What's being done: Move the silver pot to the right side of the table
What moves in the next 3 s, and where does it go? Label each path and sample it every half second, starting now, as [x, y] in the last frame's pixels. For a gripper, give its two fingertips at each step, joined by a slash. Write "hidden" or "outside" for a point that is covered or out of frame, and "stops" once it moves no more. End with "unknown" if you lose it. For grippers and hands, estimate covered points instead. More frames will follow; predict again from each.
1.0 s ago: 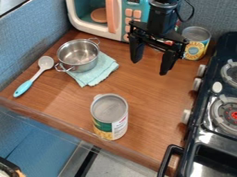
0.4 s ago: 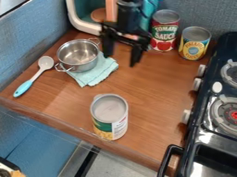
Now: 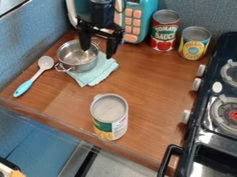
silver pot: [78, 55] [78, 55] [78, 55] [80, 56] [102, 64] [124, 72] [146, 80]
black robot gripper: [85, 50]/[108, 58] [81, 56]/[100, 64] [86, 63]/[95, 70] [95, 60]/[99, 64] [118, 70]/[122, 75] [140, 81]/[145, 86] [162, 92]/[168, 96]

